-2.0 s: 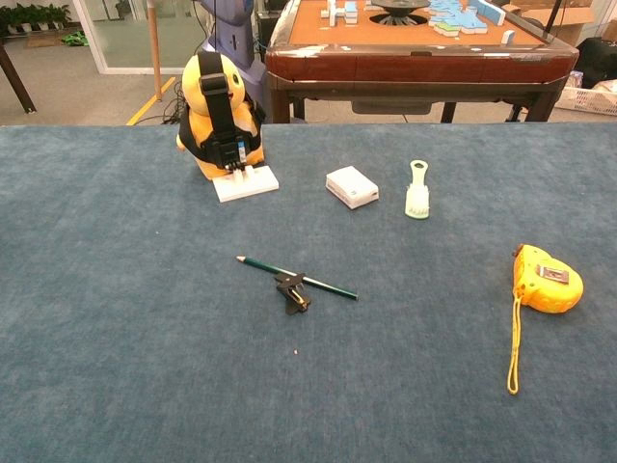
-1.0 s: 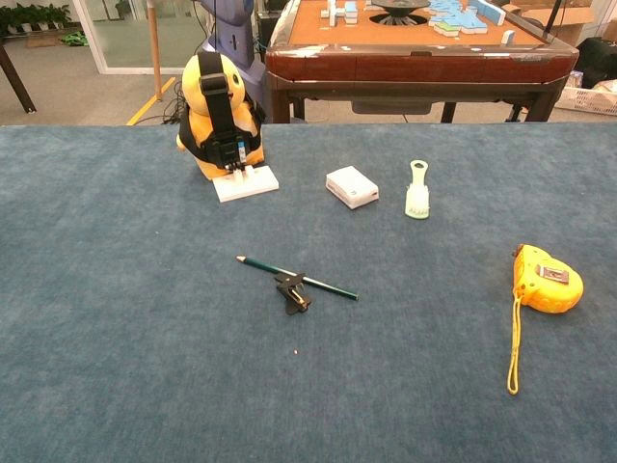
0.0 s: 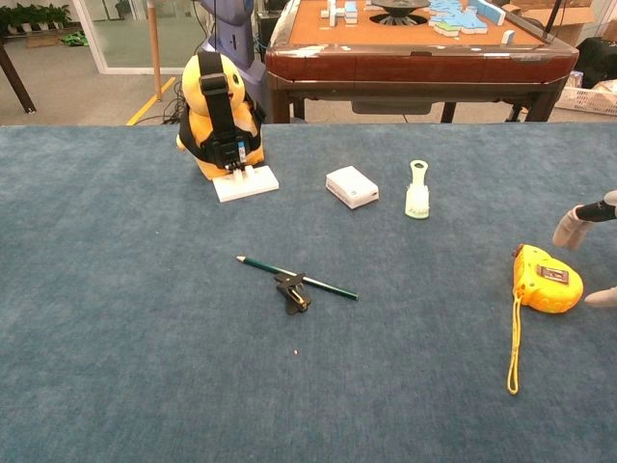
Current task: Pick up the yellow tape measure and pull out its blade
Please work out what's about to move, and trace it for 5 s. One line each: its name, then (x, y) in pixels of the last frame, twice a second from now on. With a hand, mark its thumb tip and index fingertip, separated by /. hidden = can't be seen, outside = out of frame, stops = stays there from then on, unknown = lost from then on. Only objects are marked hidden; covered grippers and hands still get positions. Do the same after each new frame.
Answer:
yellow tape measure: (546, 282) (546, 282) (525, 288) (524, 290) (524, 290) (530, 283) (537, 282) (542, 288) (543, 288) (537, 289) (482, 239)
right robot hand: (586, 300)/(557, 243) (578, 313)/(548, 255) (529, 324)/(493, 261) (522, 311)/(483, 241) (499, 308)/(472, 240) (534, 308)/(507, 240) (553, 307)/(513, 238) (573, 323)/(524, 254) (565, 321)/(521, 257) (549, 315)/(516, 262) (492, 263)/(463, 213)

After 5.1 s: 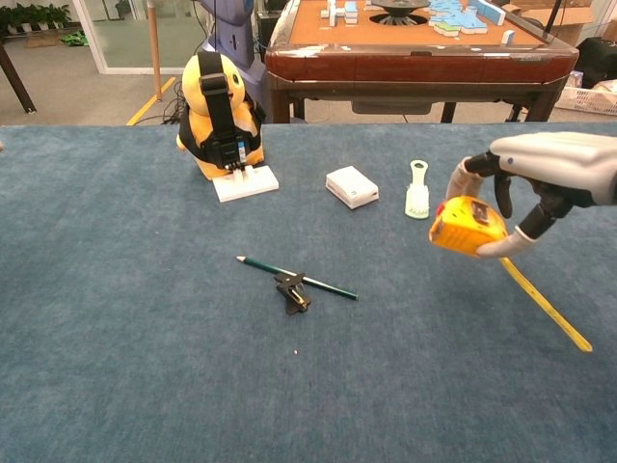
yellow tape measure: (469, 227) (404, 185) (329, 184) (285, 182) (267, 184) (250, 193) (239, 200) (238, 201) (241, 199) (244, 199) (247, 199)
left robot hand: outside (106, 181)/(120, 93) (160, 179)/(164, 101) (188, 174)/(183, 104) (208, 179)/(196, 114) (217, 186)/(202, 124) (216, 191)/(199, 131) (211, 192)/(193, 133) (206, 191)/(186, 134) (191, 183)/(169, 127) (170, 181)/(160, 137)
right robot hand: (478, 251)/(450, 201) (412, 208)/(389, 158) (335, 209)/(324, 156) (288, 206)/(288, 154) (270, 208)/(275, 157) (251, 217)/(258, 166) (239, 223)/(246, 171) (239, 224)/(246, 172) (242, 222)/(249, 171) (247, 221)/(253, 171) (249, 221)/(256, 171)

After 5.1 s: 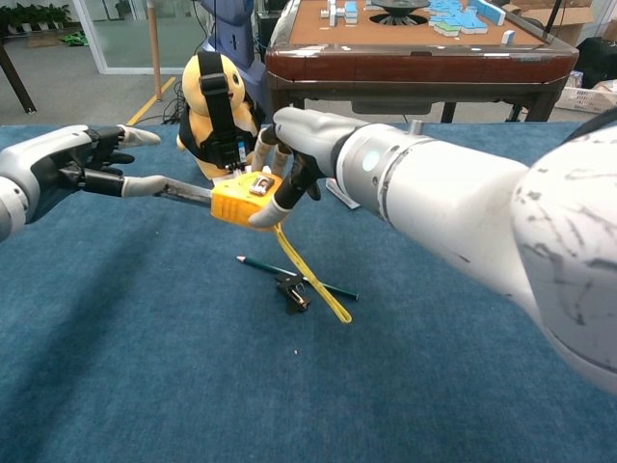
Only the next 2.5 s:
yellow tape measure: (248, 200) (253, 199) (256, 198) (278, 201) (342, 206) (416, 222)
left robot hand: (166, 181)/(159, 140) (158, 177)/(163, 172) (155, 175)/(161, 172) (124, 158)/(132, 155) (74, 139)/(88, 136) (43, 140)/(58, 137)
right robot hand: (250, 221)/(256, 171) (255, 219)/(260, 171) (258, 217)/(264, 170) (282, 220)/(285, 172) (347, 226)/(341, 177) (423, 243)/(408, 191)

